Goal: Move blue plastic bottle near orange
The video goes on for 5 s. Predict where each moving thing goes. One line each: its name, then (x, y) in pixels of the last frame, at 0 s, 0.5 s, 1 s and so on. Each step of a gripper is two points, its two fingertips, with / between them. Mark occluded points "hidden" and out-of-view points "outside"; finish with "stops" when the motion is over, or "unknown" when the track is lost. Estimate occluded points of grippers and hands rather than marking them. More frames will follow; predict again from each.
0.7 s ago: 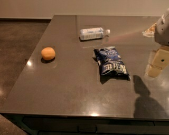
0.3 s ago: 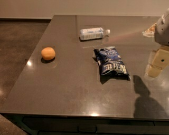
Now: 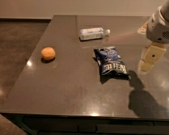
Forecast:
robot gripper: (142, 73)/(138, 32) (131, 63)/(129, 27) (122, 54)/(121, 23) (114, 48)/(115, 21) (108, 46)/(110, 21) (102, 45)/(105, 22) (98, 44)/(101, 23) (93, 44)/(96, 25) (90, 44)/(93, 27) (89, 42)/(92, 30) (89, 40)/(91, 30)

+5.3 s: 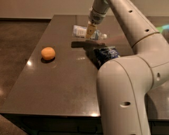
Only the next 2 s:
clear plastic bottle with blue label: (88, 33) (81, 37) (76, 46) (77, 51) (76, 52)
robot gripper: (87, 39)/(90, 29) (82, 43)/(83, 33) (78, 52)/(78, 42) (78, 58)/(77, 46) (77, 59)/(76, 47)

